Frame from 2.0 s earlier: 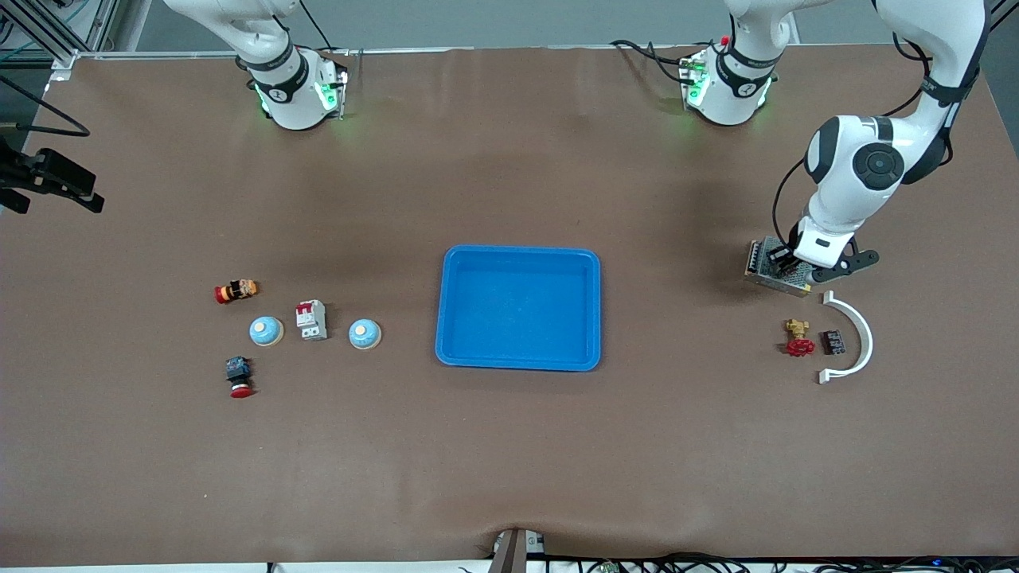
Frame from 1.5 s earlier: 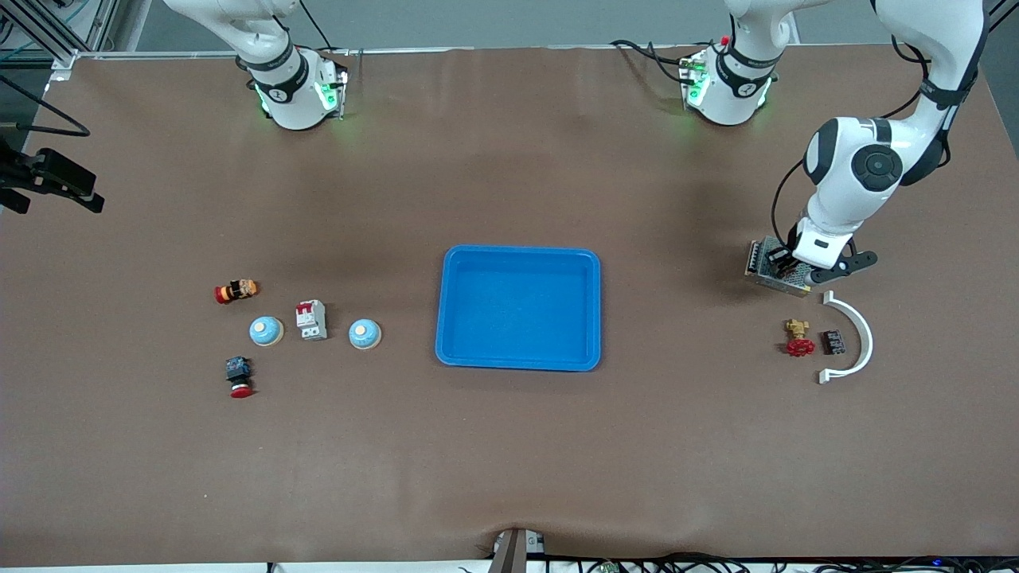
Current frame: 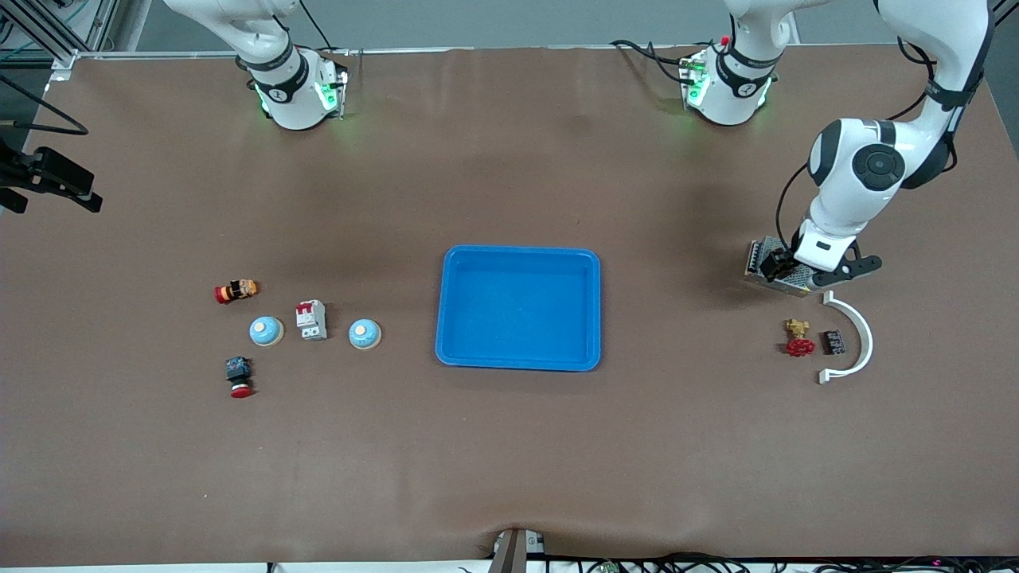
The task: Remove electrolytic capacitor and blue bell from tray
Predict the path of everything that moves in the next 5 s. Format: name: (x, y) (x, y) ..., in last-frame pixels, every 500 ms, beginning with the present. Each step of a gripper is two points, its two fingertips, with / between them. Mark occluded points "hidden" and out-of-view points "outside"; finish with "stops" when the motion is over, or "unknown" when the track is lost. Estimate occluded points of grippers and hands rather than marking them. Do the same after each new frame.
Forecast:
dark cylindrical electrolytic capacitor: (783, 267) (782, 268) (781, 269) (780, 268) (779, 266) (779, 266) (780, 266) (781, 266) (799, 264) (821, 262) (842, 259)
robot's left gripper: (772, 279)/(811, 267) (782, 293)/(823, 280) (774, 287)/(814, 274) (774, 281)/(814, 269) (769, 276)/(809, 264) (767, 273)/(807, 262) (770, 273)/(801, 264) (777, 272)/(791, 268) (785, 272)/(800, 268) (818, 272)/(834, 269) (834, 266)/(850, 263)

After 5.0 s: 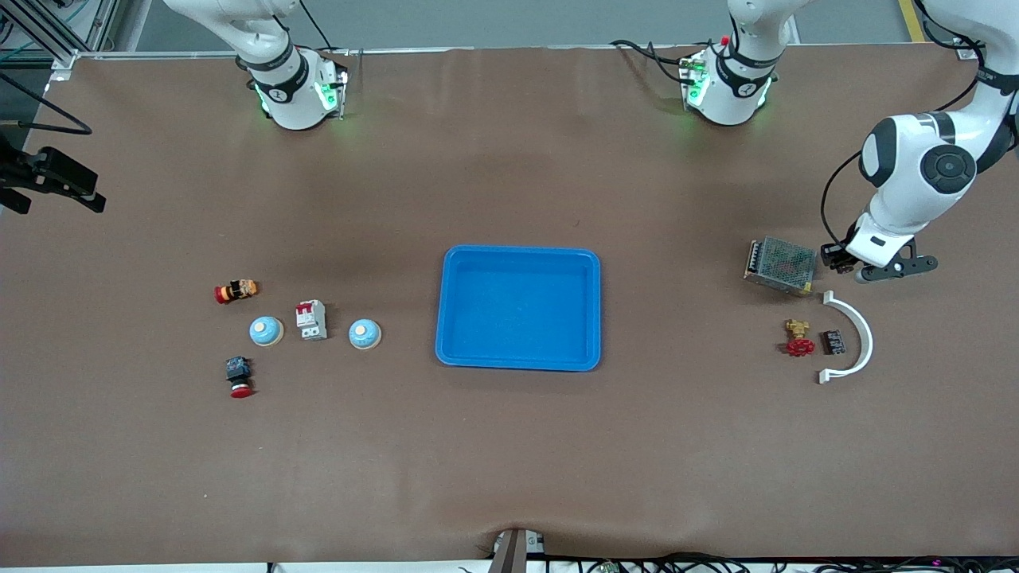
dark cylindrical electrolytic capacitor: (842, 259) (866, 250) (890, 240) (918, 233) (935, 244) (947, 255) (940, 269) (936, 291) (933, 313) (929, 330) (923, 333)
robot's left gripper: (834, 266)/(850, 263) (844, 257)/(860, 255) (851, 254)/(867, 252) (911, 239)/(928, 239) (940, 254)/(957, 255) (944, 259)/(961, 260) (934, 275)/(951, 275) (934, 280)/(951, 281) (931, 321)/(949, 322) (921, 336)/(938, 338) (919, 339)/(952, 341)

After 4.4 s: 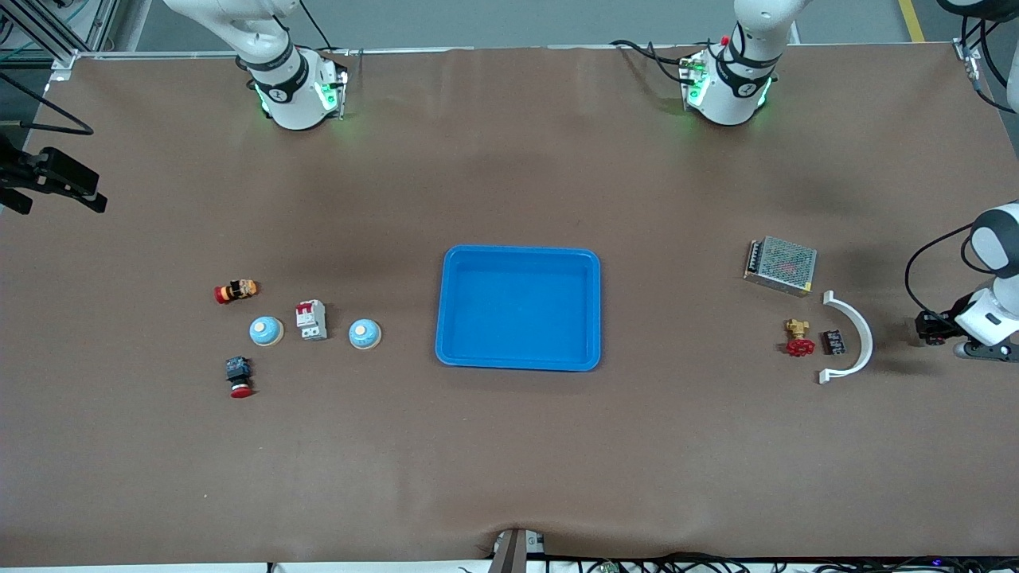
robot's left gripper: (926, 335)/(943, 336) (921, 339)/(944, 340) (921, 345)/(968, 346) (909, 367)/(957, 363) (878, 383)/(925, 376) (800, 397)/(847, 390) (764, 400)/(809, 391) (755, 387)/(802, 375) (826, 320)/(885, 315) (868, 241)/(936, 242) (875, 221)/(947, 222)
robot's right gripper: (33, 208)/(102, 207) (32, 208)/(102, 207) (31, 208)/(101, 206) (27, 207)/(97, 206) (26, 207)/(97, 206) (26, 207)/(97, 206) (26, 207)/(96, 206) (25, 207)/(96, 206) (21, 206)/(92, 205) (18, 206)/(90, 205) (10, 204)/(83, 204)

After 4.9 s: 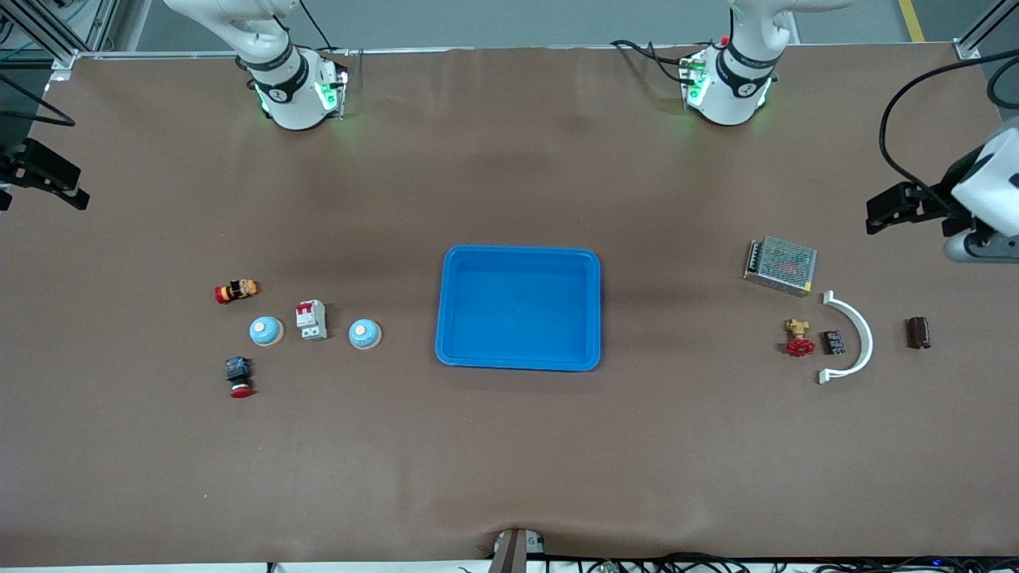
robot's left gripper: (870, 230)/(940, 231) (872, 211)/(945, 213) (876, 211)/(950, 213) (881, 211)/(955, 213) (885, 211)/(959, 212) (885, 211)/(960, 212) (883, 211)/(957, 212) (881, 210)/(955, 212) (875, 205)/(948, 207) (859, 202)/(928, 207) (862, 203)/(932, 207)

